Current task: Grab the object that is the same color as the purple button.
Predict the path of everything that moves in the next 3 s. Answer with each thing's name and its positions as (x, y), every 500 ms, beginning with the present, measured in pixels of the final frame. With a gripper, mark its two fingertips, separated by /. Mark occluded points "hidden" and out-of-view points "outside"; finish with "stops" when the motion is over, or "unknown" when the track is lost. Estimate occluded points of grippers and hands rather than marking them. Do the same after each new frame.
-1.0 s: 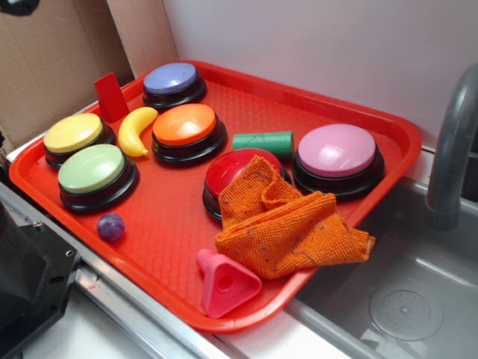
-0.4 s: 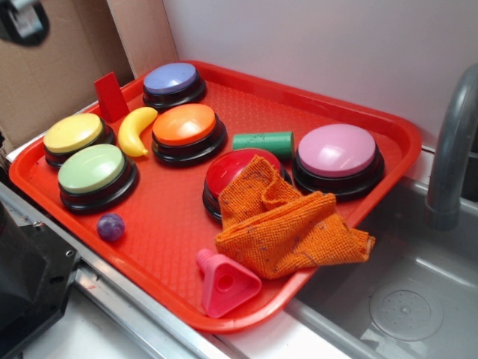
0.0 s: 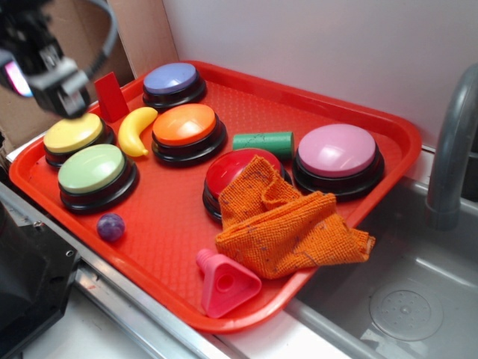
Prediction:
purple marbled ball: (111, 227) (111, 227) (111, 227) (111, 227) (109, 227) (101, 172) (93, 83)
robot's right gripper: (38, 94)/(75, 110) (72, 169)/(116, 187) (92, 207)/(134, 225) (100, 224)/(141, 240) (107, 229)/(134, 237) (94, 185)/(122, 193) (91, 88)/(119, 93)

